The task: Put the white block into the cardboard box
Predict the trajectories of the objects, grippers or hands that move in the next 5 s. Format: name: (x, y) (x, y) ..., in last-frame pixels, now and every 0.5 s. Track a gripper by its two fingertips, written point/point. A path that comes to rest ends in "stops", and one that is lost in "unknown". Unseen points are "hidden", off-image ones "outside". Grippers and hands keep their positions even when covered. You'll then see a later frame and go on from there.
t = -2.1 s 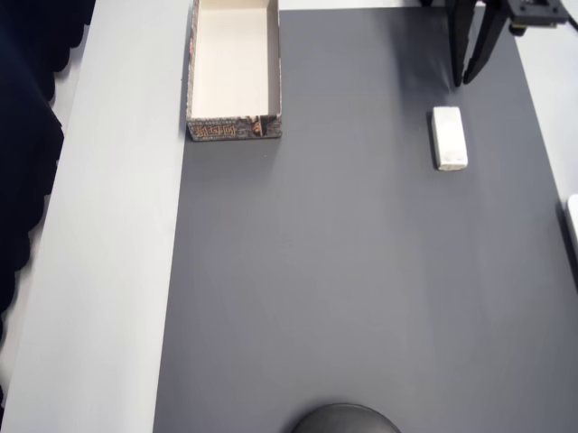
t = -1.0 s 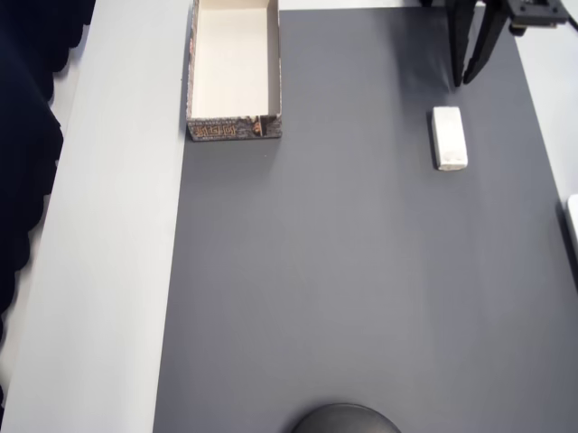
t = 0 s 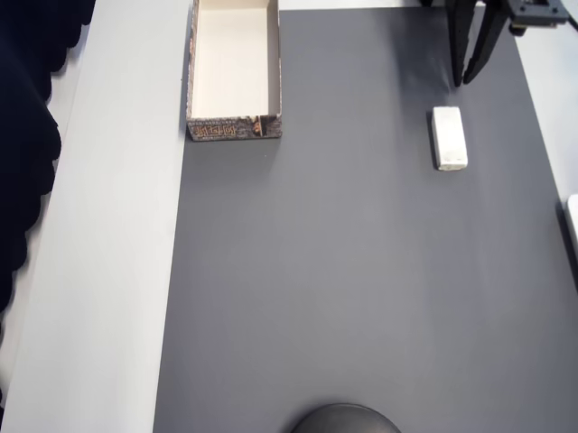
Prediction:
black robot gripper: (457, 86)/(466, 83) (456, 89)/(465, 86) (455, 92)/(464, 90) (454, 95)/(463, 93) (448, 117)/(458, 115) (443, 124)/(460, 122) (438, 120)/(467, 117) (434, 119)/(474, 114) (433, 129)/(476, 123) (431, 139)/(478, 132) (429, 145)/(477, 137)

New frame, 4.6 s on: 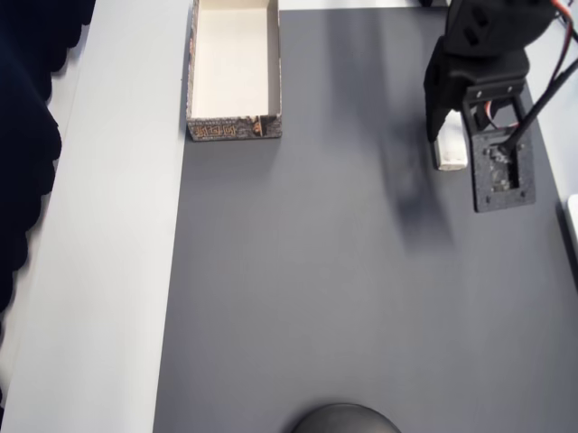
white block: (449, 138) (449, 138) (449, 138) (449, 138) (448, 139) (459, 116) (399, 61) (310, 35) (251, 17) hidden (233, 57)
black robot gripper: (431, 141)/(479, 133) (429, 146)/(476, 138) (426, 151)/(473, 143) (428, 152)/(469, 145) (433, 151)/(463, 146) (441, 127)/(474, 121) (381, 73)/(414, 67) (292, 49)/(326, 43) (229, 32)/(263, 28) (212, 47)/(246, 42) (217, 69)/(249, 63)

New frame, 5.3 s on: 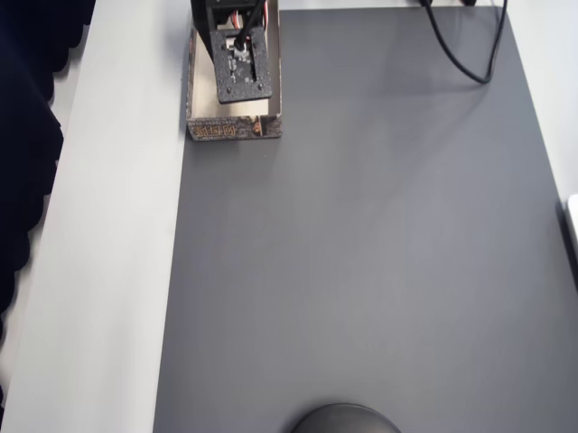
black robot gripper: (219, 77)/(251, 70) (220, 80)/(255, 72) (218, 78)/(261, 69) (212, 42)/(258, 35) (272, 13)/(295, 10) (383, 23)/(394, 23) (471, 65)/(482, 62) (479, 69)/(489, 67) (468, 76)/(477, 73) (462, 91)/(471, 89) (464, 91)/(472, 89)

